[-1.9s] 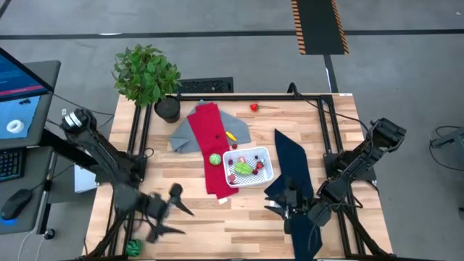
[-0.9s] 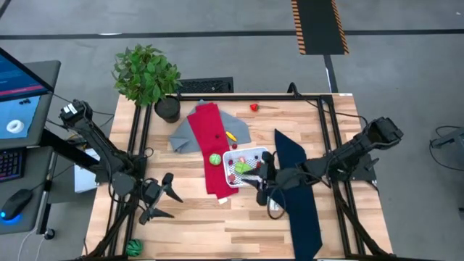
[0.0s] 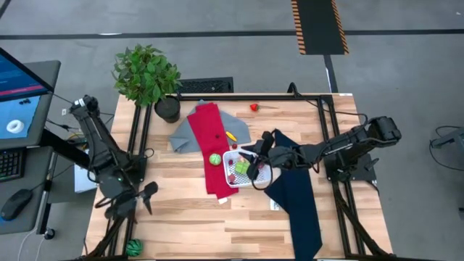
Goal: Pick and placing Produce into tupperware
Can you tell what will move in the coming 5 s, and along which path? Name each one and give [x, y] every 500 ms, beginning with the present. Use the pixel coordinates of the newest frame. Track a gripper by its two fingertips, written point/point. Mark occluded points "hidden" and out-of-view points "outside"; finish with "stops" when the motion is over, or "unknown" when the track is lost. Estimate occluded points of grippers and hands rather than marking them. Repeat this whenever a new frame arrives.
robot's left gripper: [152, 215]/[138, 223] [149, 230]/[133, 237] [157, 235]/[143, 244] [153, 233]/[139, 241] [155, 244]/[140, 246] [158, 241]/[145, 238] [157, 242]/[148, 235] [158, 248]/[149, 241] [151, 245]/[142, 235] [146, 252]/[134, 239] [143, 255]/[131, 242]

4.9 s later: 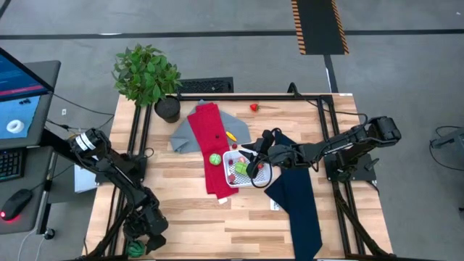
dark green toy watermelon: [136, 249] [134, 248] [134, 248] [137, 249] [145, 248] [165, 241] [186, 231] [203, 219] [214, 199] [223, 180] [230, 166]
robot's left gripper: [143, 255]/[131, 242] [141, 257]/[128, 245] [139, 259]/[127, 248] [140, 258]/[131, 251] [149, 256]/[138, 250] [171, 248]/[159, 246] [195, 235]/[184, 238] [212, 219]/[203, 227] [220, 196]/[217, 206] [229, 175]/[227, 188] [235, 160]/[233, 174]

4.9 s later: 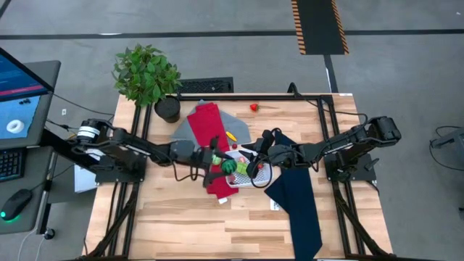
dark green toy watermelon: [229, 166] [232, 165] [235, 170] [242, 177] stops
robot's left gripper: [234, 161]/[232, 175] [237, 160]/[236, 174] [238, 164]/[235, 177] [242, 163]/[236, 181] [232, 169]/[226, 182] [225, 173]/[225, 173] [224, 169]/[224, 169] [210, 158]/[210, 158] [210, 156]/[210, 157] [196, 167]/[196, 167] [188, 149]/[188, 149]
robot's right gripper: [239, 150]/[242, 145] [239, 150]/[242, 145] [239, 151]/[242, 145] [239, 150]/[242, 145] [239, 151]/[242, 145] [239, 150]/[242, 145] [239, 150]/[242, 145] [239, 150]/[242, 145] [239, 151]/[242, 145] [239, 150]/[241, 145] [250, 127]/[253, 122]

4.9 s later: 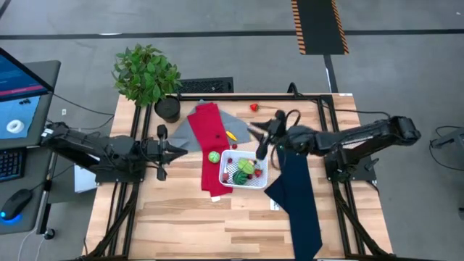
robot's left gripper: [188, 151]/[188, 151] [188, 142]/[188, 142] [191, 142]/[191, 143] [195, 144]/[195, 144] [195, 143]/[195, 143] [195, 143]/[195, 143] [195, 143]/[195, 143] [195, 143]/[195, 143] [195, 146]/[195, 147] stops
robot's right gripper: [247, 130]/[250, 125] [257, 120]/[261, 115] [255, 110]/[261, 106] [259, 110]/[266, 106] [257, 113]/[263, 109] [259, 110]/[264, 107] [258, 112]/[264, 110] [257, 111]/[262, 110] [259, 111]/[264, 111] [256, 113]/[261, 111] [262, 112]/[267, 110]

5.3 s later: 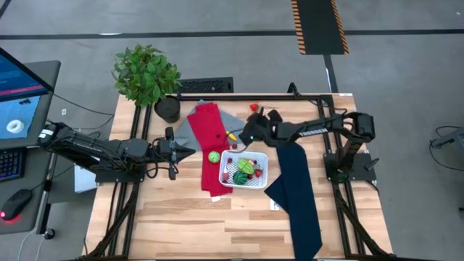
white plastic basket: [244, 170] [245, 169] [252, 166] stops
robot's right gripper: [251, 122]/[256, 119] [253, 128]/[258, 125] [254, 127]/[259, 124] [258, 122]/[263, 121] [254, 116]/[258, 115] [261, 114]/[265, 115] [263, 110]/[266, 111] [261, 105]/[264, 106] [260, 106]/[264, 106] [260, 111]/[264, 110] [254, 110]/[258, 109]

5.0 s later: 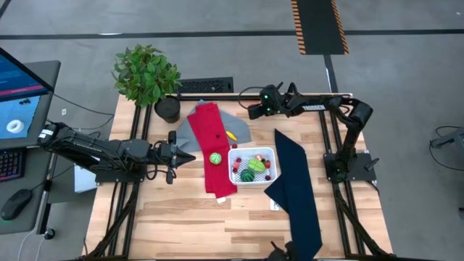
red toy strawberry: [252, 108] hidden hidden hidden [248, 114] [248, 113] [248, 113] [248, 113] [248, 113] [246, 119] [244, 128]
robot's right gripper: [254, 110]/[258, 109] [257, 111]/[257, 111] [257, 113]/[258, 113] [256, 112]/[256, 112] [257, 112]/[258, 112] [253, 112]/[261, 110] [255, 112]/[261, 111] [253, 111]/[256, 110] [255, 114]/[255, 114] [248, 113]/[248, 113] [249, 127]/[249, 127]

